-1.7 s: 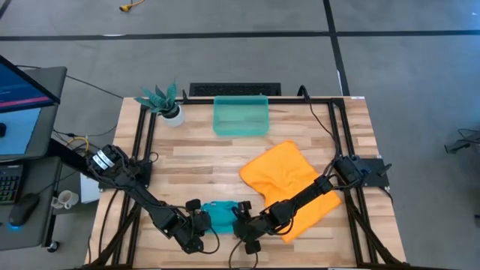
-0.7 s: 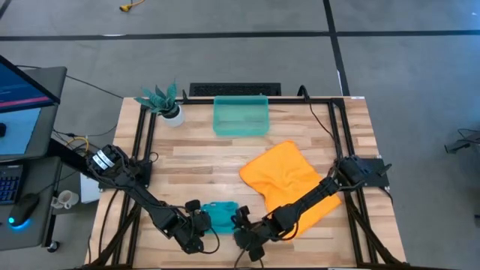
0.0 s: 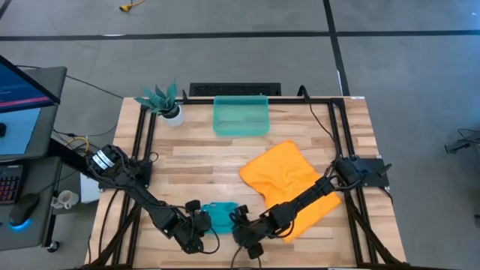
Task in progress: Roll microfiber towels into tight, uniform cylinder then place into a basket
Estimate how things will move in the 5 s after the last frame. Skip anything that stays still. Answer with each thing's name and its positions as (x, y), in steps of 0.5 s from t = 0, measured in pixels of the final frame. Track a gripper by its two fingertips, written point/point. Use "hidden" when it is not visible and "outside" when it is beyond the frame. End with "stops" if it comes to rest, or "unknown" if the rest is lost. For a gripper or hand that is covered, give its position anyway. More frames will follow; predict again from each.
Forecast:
robot's left gripper: (205, 227)/(205, 230) (205, 227)/(205, 230) (202, 227)/(202, 230) (202, 232)/(201, 235) (204, 231)/(203, 236) (206, 226)/(203, 236) (203, 224)/(201, 232) (204, 230)/(200, 239) (203, 223)/(201, 232) (201, 230)/(201, 230) (196, 234)/(197, 235)
robot's right gripper: (236, 240)/(232, 228) (235, 237)/(233, 226) (233, 231)/(234, 229) (229, 236)/(229, 235) (229, 236)/(229, 235) (229, 236)/(229, 235) (229, 235)/(229, 235) (229, 236)/(229, 235) (229, 236)/(229, 235) (231, 240)/(231, 239) (229, 250)/(229, 249)

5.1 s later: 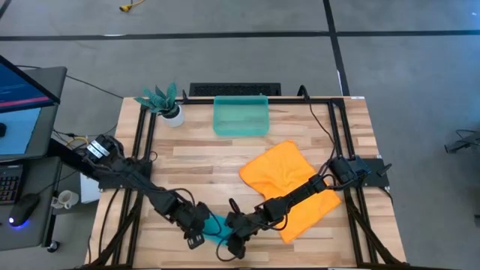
robot's left gripper: (197, 233)/(197, 234) (193, 229)/(194, 230) (193, 227)/(193, 229) (193, 227)/(194, 229) (193, 228)/(194, 229) (198, 225)/(199, 227) (194, 225)/(196, 231) (192, 224)/(193, 231) (201, 229)/(202, 238) (199, 224)/(201, 231) (198, 220)/(200, 228)
robot's right gripper: (229, 250)/(229, 248) (231, 248)/(232, 245) (222, 259)/(222, 253) (219, 245)/(220, 239) (222, 236)/(224, 231) stops

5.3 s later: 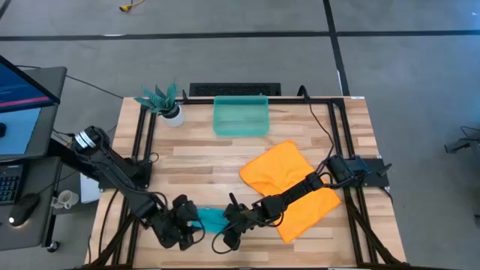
teal microfiber towel: (209, 221) (209, 221) (209, 223) (209, 227) (209, 228) (209, 228) (209, 228) stops
robot's left gripper: (201, 221)/(202, 229) (200, 223)/(202, 228) (197, 226)/(199, 229) (195, 234)/(197, 237) (195, 234)/(196, 238) (196, 233)/(198, 236) (197, 233)/(199, 236) (197, 232)/(198, 236) (197, 232)/(199, 236) (199, 234)/(200, 238) (198, 236)/(198, 240)
robot's right gripper: (225, 235)/(227, 230) (225, 235)/(227, 230) (224, 235)/(227, 230) (227, 236)/(229, 228) (231, 243)/(228, 235) (227, 246)/(221, 237) (226, 241)/(221, 232) (227, 240)/(222, 231) (228, 240)/(224, 232) (228, 237)/(228, 236) (230, 244)/(230, 243)

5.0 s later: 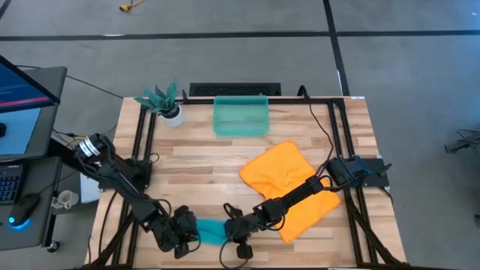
robot's right gripper: (230, 244)/(230, 243) (229, 250)/(229, 249) (228, 248)/(228, 248) (228, 247)/(228, 246) (228, 246)/(228, 246) (229, 249)/(229, 248) (229, 255)/(229, 254) (229, 256)/(230, 255) (232, 260)/(233, 255) (223, 264)/(222, 259) (224, 258)/(224, 254)

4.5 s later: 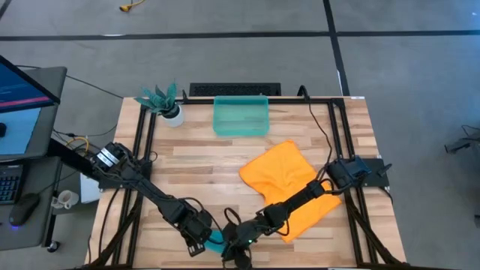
teal microfiber towel: (214, 241) (214, 240) (215, 239) (215, 236) (214, 234) (214, 232) (214, 231) (215, 229) stops
robot's left gripper: (196, 238)/(196, 239) (200, 240)/(200, 241) (201, 241)/(201, 242) (201, 241)/(201, 242) (200, 238)/(201, 246) (198, 231)/(198, 240) (207, 241)/(205, 250) (205, 229)/(205, 237) (201, 225)/(202, 233) (200, 226)/(202, 234) (204, 226)/(206, 233)
robot's right gripper: (223, 264)/(222, 259) (224, 258)/(224, 254) (223, 246)/(223, 242) (226, 235)/(227, 233) (228, 232)/(228, 231) (227, 230)/(228, 229) (227, 230)/(228, 229) (228, 233)/(229, 232) (228, 234)/(229, 232) (227, 235)/(229, 231) (235, 227)/(236, 222)

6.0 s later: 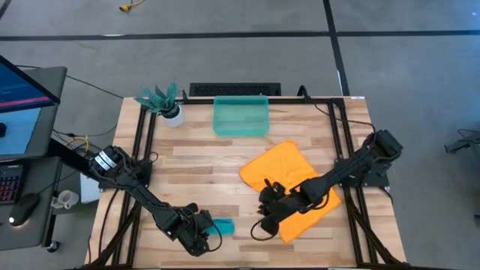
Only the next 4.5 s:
robot's left gripper: (205, 226)/(207, 233) (205, 226)/(207, 233) (205, 226)/(207, 233) (207, 227)/(209, 234) (209, 228)/(211, 236) (213, 225)/(215, 232) (213, 224)/(215, 232) (203, 209)/(205, 217) (212, 218)/(213, 226) (213, 214)/(215, 223)
robot's right gripper: (257, 212)/(258, 208) (232, 223)/(233, 218) (225, 230)/(224, 219) (226, 228)/(228, 218) (230, 239)/(230, 230) (233, 236)/(234, 231) (234, 232)/(235, 231) stops

